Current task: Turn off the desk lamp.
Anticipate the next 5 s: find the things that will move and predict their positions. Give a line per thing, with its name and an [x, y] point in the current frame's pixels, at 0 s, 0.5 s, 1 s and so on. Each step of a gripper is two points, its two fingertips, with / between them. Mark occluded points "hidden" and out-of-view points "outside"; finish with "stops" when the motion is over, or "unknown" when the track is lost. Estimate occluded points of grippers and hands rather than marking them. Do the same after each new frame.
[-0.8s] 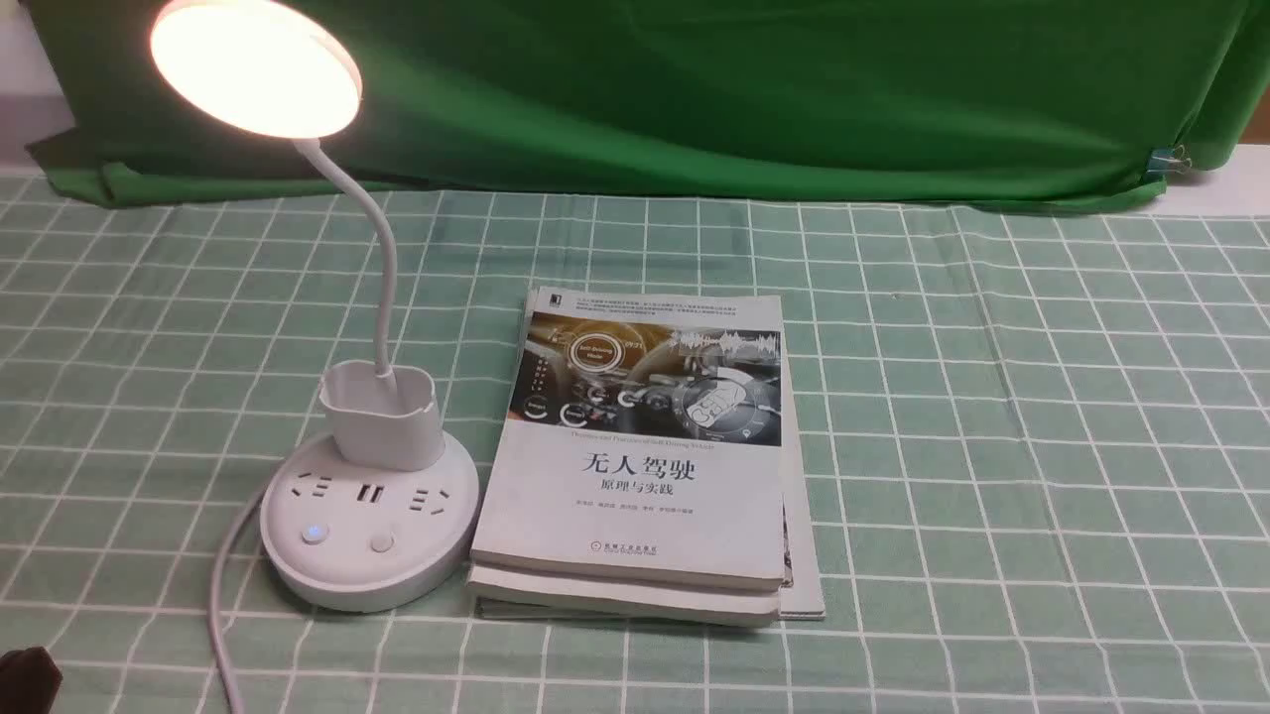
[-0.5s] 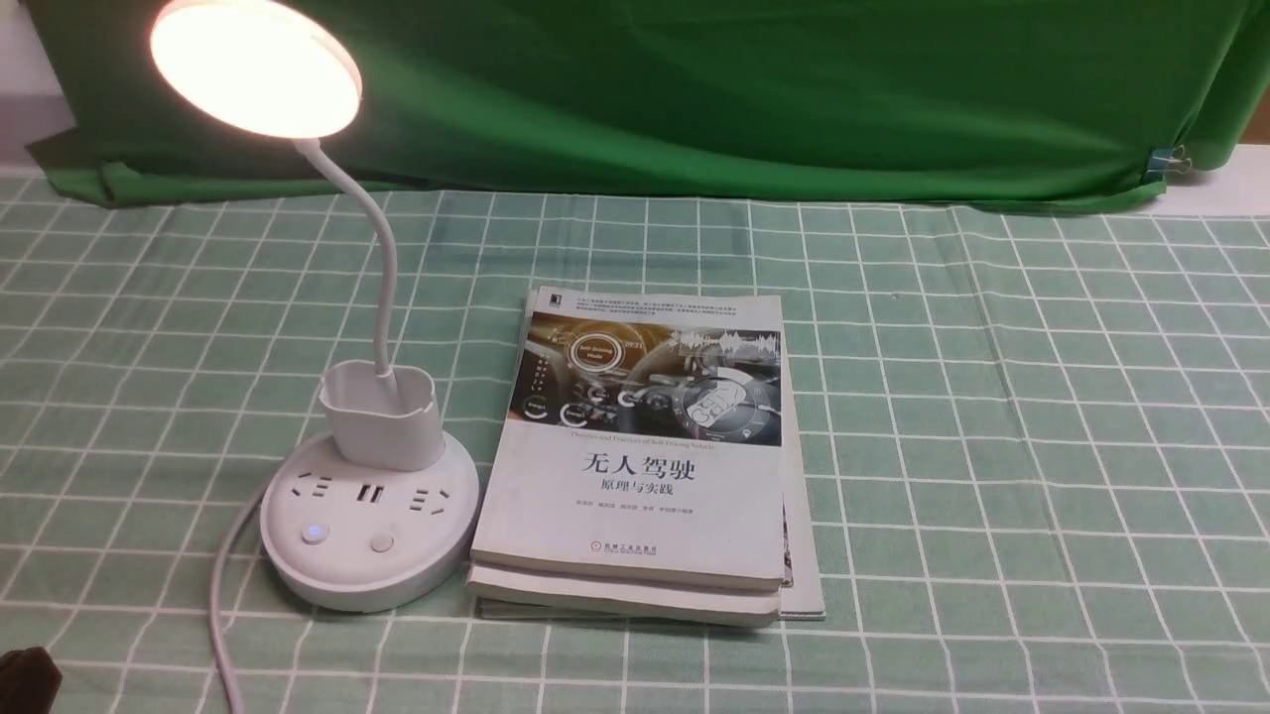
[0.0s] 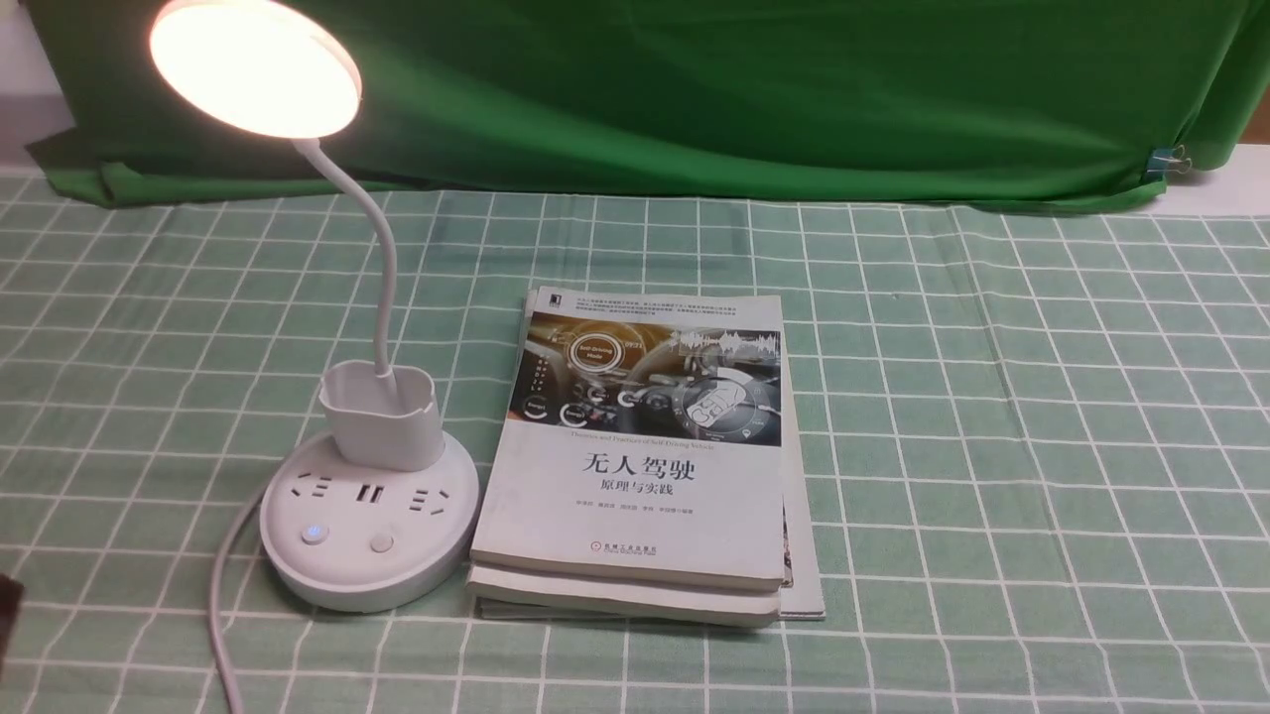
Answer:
robot's left gripper: outside [41, 583]/[45, 581] [177, 618]/[182, 618] [352, 541]/[356, 541] [380, 547]/[384, 547] [384, 541]/[388, 542] [392, 561]/[395, 561] [374, 504]/[377, 505] [252, 526]/[256, 527] [179, 683]/[184, 684] [115, 646]/[120, 647]

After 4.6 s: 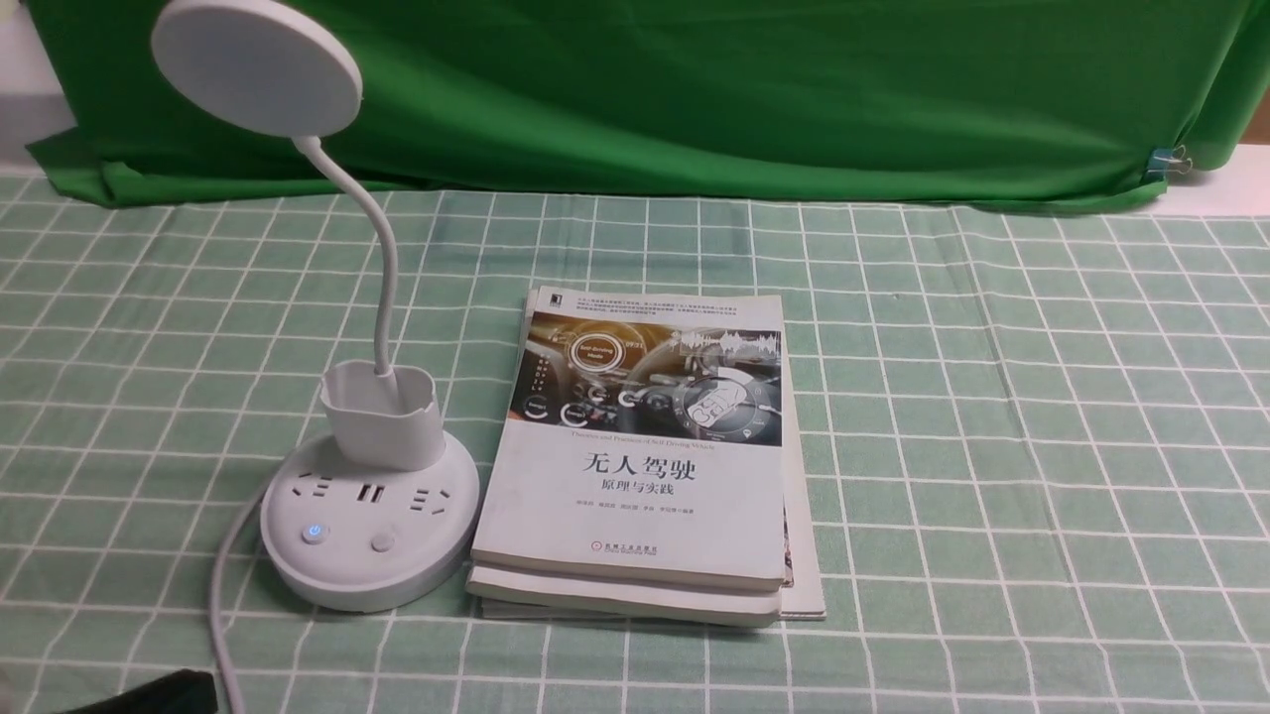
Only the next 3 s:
robot's left gripper: [183, 705]/[187, 707] [62, 632]/[67, 633] [8, 682]/[13, 681] stops

